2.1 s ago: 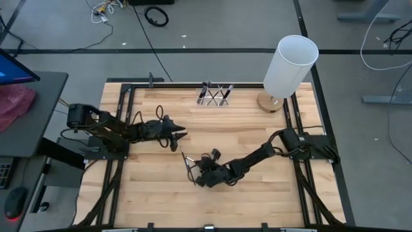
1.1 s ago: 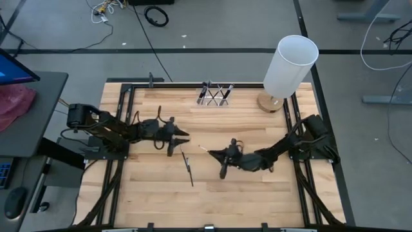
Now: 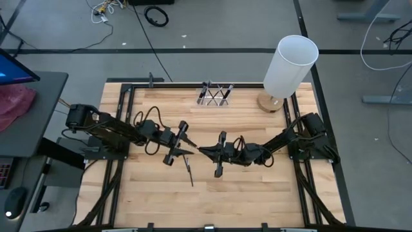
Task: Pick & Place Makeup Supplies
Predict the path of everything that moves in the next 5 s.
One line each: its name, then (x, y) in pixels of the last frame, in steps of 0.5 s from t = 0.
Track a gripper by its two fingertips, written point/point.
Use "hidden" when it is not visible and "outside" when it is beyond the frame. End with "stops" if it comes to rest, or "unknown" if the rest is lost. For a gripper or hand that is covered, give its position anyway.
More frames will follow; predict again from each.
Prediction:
white-tipped makeup brush: (200, 149) (201, 151) (203, 146) (203, 144) (208, 146) (212, 112) (214, 86) (212, 89) (214, 91) stops
robot's left gripper: (197, 146)/(194, 153) (198, 149)/(198, 149) (202, 141)/(202, 142) (203, 140)/(203, 141) (203, 137)/(203, 144) (197, 136)/(197, 145) (191, 141)/(191, 149) (191, 141)/(191, 149) (191, 141)/(191, 149) (190, 143)/(190, 151) (186, 141)/(186, 148)
robot's right gripper: (199, 150)/(199, 149) (199, 153)/(200, 151) (204, 149)/(207, 143) (200, 146)/(201, 142) (204, 143)/(204, 142) (211, 105)/(211, 105) (215, 80)/(216, 80) (206, 90)/(207, 89) (206, 86)/(211, 84) (199, 113)/(203, 109) (188, 167)/(190, 164)

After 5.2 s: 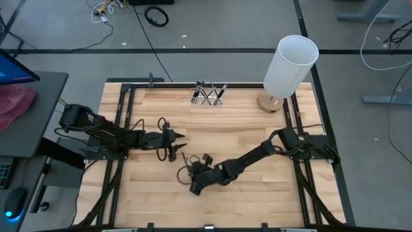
thin black makeup brush: (190, 172) (192, 171) (197, 168) (210, 160) (217, 153) (204, 147) (196, 150) stops
robot's left gripper: (185, 137)/(187, 144) (186, 137)/(187, 144) (186, 137)/(188, 144) (186, 137)/(188, 144) (188, 142)/(188, 150) (192, 141)/(191, 150) (190, 143)/(189, 149) (188, 147)/(188, 148) stops
robot's right gripper: (188, 173)/(190, 170) (188, 173)/(192, 166) (199, 167)/(201, 164) (201, 165)/(202, 165) (217, 148)/(217, 148) (202, 149)/(202, 148) (196, 151)/(196, 151) (196, 152)/(196, 151) (204, 151)/(206, 146) (192, 157)/(193, 148) (188, 153)/(188, 150)

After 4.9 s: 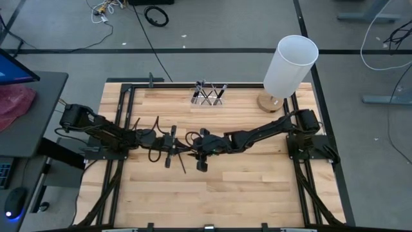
thin black makeup brush: (195, 153) (200, 154) (201, 120) (205, 84) (204, 88) (202, 90) (202, 92) stops
robot's left gripper: (191, 149)/(191, 150) (191, 145)/(191, 150) (191, 140)/(191, 149) (191, 141)/(191, 149) (191, 141)/(191, 149) (191, 141)/(191, 149) (191, 141)/(191, 149) (191, 141)/(191, 149) (191, 141)/(191, 149) (190, 142)/(190, 150) (184, 138)/(184, 146)
robot's right gripper: (188, 155)/(189, 149) (192, 154)/(193, 154) (198, 119)/(199, 118) (208, 78)/(208, 78) (208, 81)/(208, 81) (203, 82)/(204, 82) (204, 86)/(204, 86) (203, 88)/(206, 86) (206, 83)/(211, 80) (195, 119)/(198, 116) (185, 159)/(187, 154)

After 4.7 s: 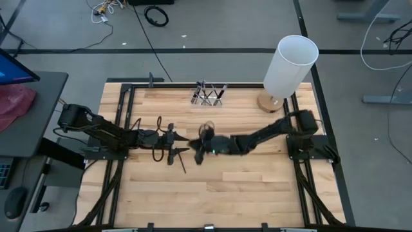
brown-handled makeup brush: (182, 160) (182, 160) (185, 157) (192, 154) (197, 152) (200, 147) (197, 148) (193, 150) (196, 150) stops
robot's left gripper: (189, 141)/(189, 149) (179, 131)/(180, 139) (178, 129)/(180, 137) (177, 130)/(179, 137) (177, 130)/(179, 138) (182, 137)/(182, 145) (187, 142)/(185, 152) (192, 142)/(190, 150) (192, 148)/(192, 150) (195, 147)/(195, 147) (194, 146)/(194, 147)
robot's right gripper: (188, 142)/(189, 139) (179, 163)/(184, 155) (179, 157)/(184, 150) (191, 154)/(192, 154) (207, 151)/(207, 151) (207, 143)/(207, 143) (192, 148)/(192, 148) (191, 149)/(191, 149) (191, 151)/(191, 151) (203, 151)/(205, 146) (194, 153)/(196, 145)

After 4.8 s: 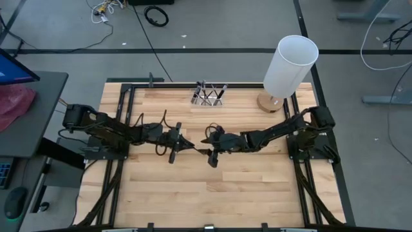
brown-handled makeup brush: (199, 151) (199, 151) (201, 146) (205, 126) (205, 101) (206, 94) (207, 90) (208, 91) (209, 94) stops
robot's left gripper: (194, 146)/(194, 147) (194, 146)/(194, 147) (195, 145)/(195, 147) (189, 131)/(189, 140) (185, 135)/(185, 143) stops
robot's right gripper: (199, 151)/(201, 143) (191, 151)/(193, 145) (193, 147)/(193, 147) (205, 128)/(205, 128) (205, 83)/(205, 83) (204, 84)/(204, 84) (203, 88)/(204, 87) (204, 88)/(205, 88) (207, 86)/(212, 83) (196, 108)/(197, 107) (197, 141)/(197, 141)

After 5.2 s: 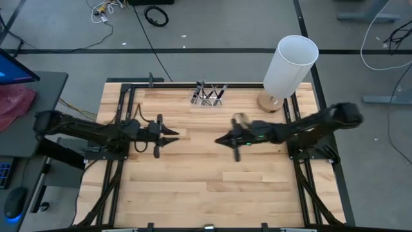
robot's left gripper: (180, 134)/(180, 139) (166, 125)/(166, 126) (155, 122)/(156, 122) (154, 122)/(154, 122) (160, 127)/(160, 127) (159, 131)/(159, 131) stops
robot's right gripper: (213, 142)/(213, 142) (245, 139)/(245, 139) (251, 139)/(251, 139) (256, 140)/(256, 140) stops

